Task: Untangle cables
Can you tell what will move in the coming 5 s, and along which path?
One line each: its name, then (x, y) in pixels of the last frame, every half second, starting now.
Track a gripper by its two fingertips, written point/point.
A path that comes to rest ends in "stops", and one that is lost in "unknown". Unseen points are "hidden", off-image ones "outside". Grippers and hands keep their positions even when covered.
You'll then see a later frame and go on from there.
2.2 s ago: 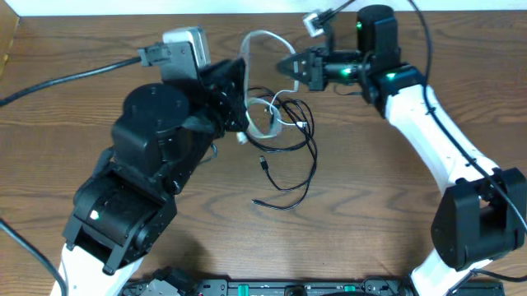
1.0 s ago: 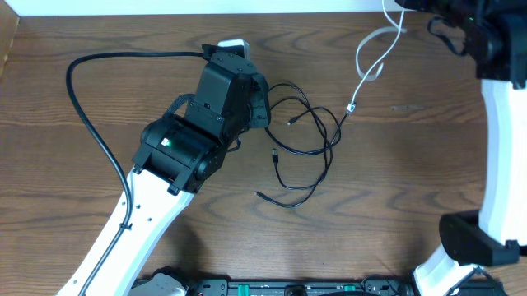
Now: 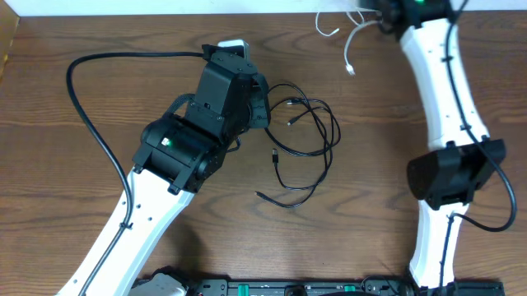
white USB cable: (349, 25) (469, 41) (512, 66) (486, 54) stops
black USB cable: (310, 146) (310, 146) (310, 146) (310, 146) (310, 146) (310, 146) (310, 146) (310, 146) (310, 146) (308, 145) (293, 132)
black USB cable: (301, 139) (301, 139) (301, 139) (301, 139) (301, 139) (301, 139) (301, 139) (301, 139) (301, 139) (299, 133) (290, 115)
robot's left gripper: (239, 91)/(263, 89) (240, 94)/(263, 92) (240, 94)/(263, 92) (240, 94)/(263, 92) (249, 97)/(272, 97) (275, 77)/(295, 82) (270, 81)/(286, 86) (271, 90)/(283, 94) (263, 90)/(272, 93) (265, 96)/(266, 97) (270, 48)/(271, 49)
robot's right gripper: outside outside outside (501, 14)/outside (457, 2)/(483, 20) (392, 31)/(422, 42) (394, 41)/(426, 51) (395, 42)/(426, 51) (394, 42)/(425, 51) (390, 43)/(421, 51) (362, 44)/(392, 49)

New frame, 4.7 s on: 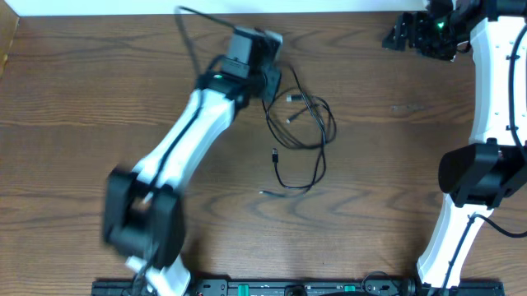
black USB cable: (307, 143) (284, 125) (274, 116) (280, 110) (321, 94) (372, 103) (396, 118) (444, 75) (506, 12) hidden (517, 114)
black USB cable: (297, 127) (286, 107) (279, 97) (276, 89) (273, 75) (235, 73) hidden hidden (270, 126) (278, 132) (278, 132)
robot's left gripper: (269, 75)/(270, 75) (269, 47)/(270, 48) (265, 39)/(266, 39) (260, 29)/(261, 29) (224, 31)/(226, 31) (128, 23)/(130, 23) (104, 35)/(106, 35) (216, 51)/(218, 51) (277, 78)/(279, 78) (284, 80)/(285, 80) (285, 78)/(286, 78)
robot's right gripper: (383, 44)/(415, 51) (352, 40)/(375, 46) (291, 50)/(313, 55) (261, 71)/(275, 77) (323, 72)/(323, 72) (433, 63)/(433, 63) (448, 60)/(448, 60) (431, 27)/(431, 27) outside outside outside

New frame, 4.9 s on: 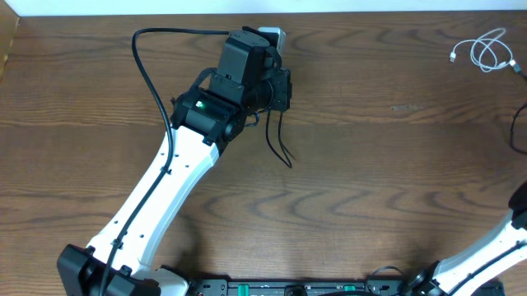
black USB cable: (520, 115) (505, 108) (496, 104) stops
black USB cable: (278, 132) (278, 132) (280, 128) (285, 119) (283, 107) (280, 103) (278, 104) (295, 88) (366, 58) (433, 93) (497, 146)
robot's left gripper: (285, 78)/(286, 78) (285, 78)/(286, 78) (286, 75)/(287, 75) (288, 58)/(290, 57) (265, 47)/(266, 46) (262, 46)/(262, 44) (259, 46)/(259, 45) (256, 75)/(259, 56) (247, 81)/(262, 68) stops
robot's right gripper: outside outside outside (401, 29)/(427, 37) (304, 56)/(322, 44) (283, 78)/(292, 64) (271, 85)/(274, 78) (282, 62)/(282, 62) outside outside outside

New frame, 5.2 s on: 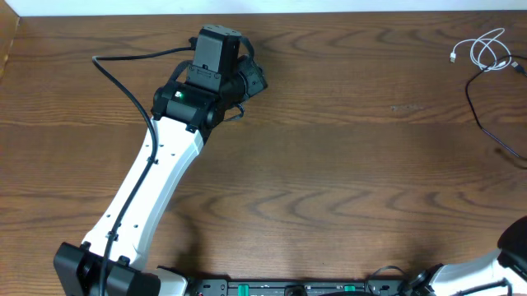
black USB cable: (522, 167) (514, 168) (511, 176) (508, 179) (506, 183) stops
robot's left gripper: (243, 81)/(260, 71) (243, 84)/(260, 74) (242, 85)/(260, 75) (240, 86)/(262, 74) (233, 91)/(269, 71) stops
robot's right gripper: outside outside outside outside (470, 39)/(519, 44) (445, 36)/(491, 49) (409, 40)/(472, 33) (423, 100)/(482, 96) (394, 158)/(445, 150) (399, 164)/(445, 165) (399, 164)/(445, 165)

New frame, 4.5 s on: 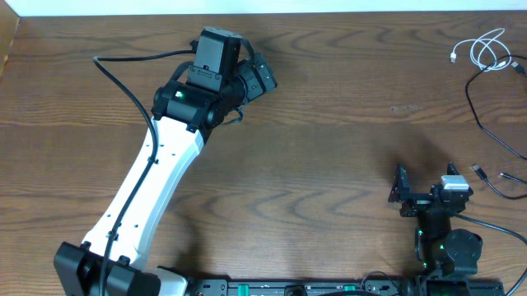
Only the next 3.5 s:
robot's left gripper: (233, 91)/(269, 71) (233, 91)/(269, 71) (208, 106)/(249, 96) (148, 93)/(198, 98) (131, 146)/(180, 147) (148, 165)/(192, 166) stops

